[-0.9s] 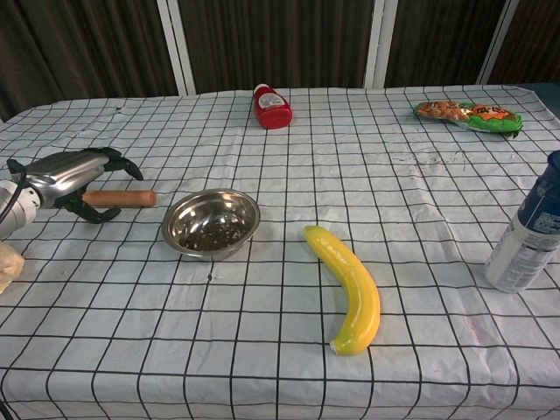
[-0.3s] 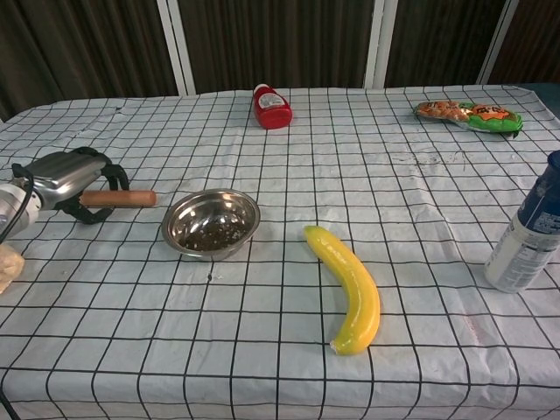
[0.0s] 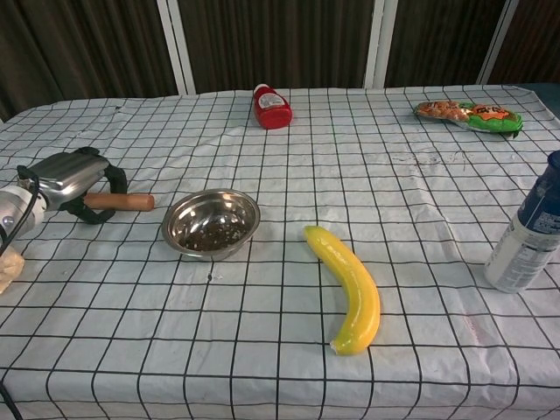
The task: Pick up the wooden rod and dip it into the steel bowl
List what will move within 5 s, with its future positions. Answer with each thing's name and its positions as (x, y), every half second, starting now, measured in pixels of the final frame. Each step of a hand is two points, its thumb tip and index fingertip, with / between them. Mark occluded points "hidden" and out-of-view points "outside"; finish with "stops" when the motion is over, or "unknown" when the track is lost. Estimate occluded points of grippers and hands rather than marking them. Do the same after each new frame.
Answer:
wooden rod: (84, 199) (107, 150) (115, 144) (76, 153) (58, 148) (67, 143) (78, 142) (74, 140) (80, 110) (164, 116) (202, 151)
five-fingered robot hand: (114, 211)/(122, 192) (128, 151)/(132, 128) (119, 126)/(125, 111) (88, 132)/(94, 124) (81, 122)/(93, 121) (97, 109)/(101, 108) (108, 104)/(101, 103) (101, 105)/(93, 113) (106, 79)/(99, 89) (192, 88)/(181, 99) (230, 136)/(218, 146)

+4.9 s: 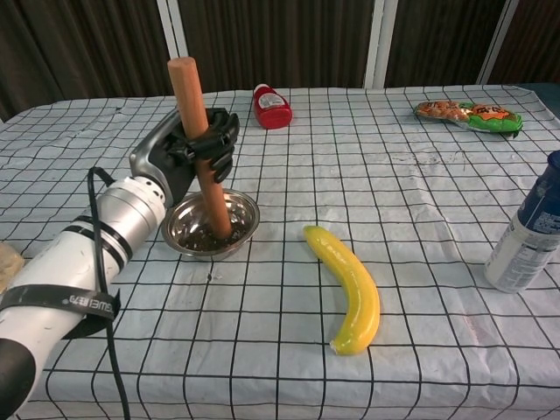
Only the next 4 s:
wooden rod: (202, 150) (201, 154) (200, 150) (198, 130) (124, 124) (74, 152) (82, 200) (94, 216) (94, 216)
five-fingered robot hand: (230, 135)/(219, 144) (229, 143)/(217, 152) (229, 138)/(216, 148) (226, 118)/(214, 127) (171, 133)/(153, 126) (130, 174)/(116, 158) (129, 217)/(130, 193) (117, 215)/(132, 170) (90, 198)/(114, 143)

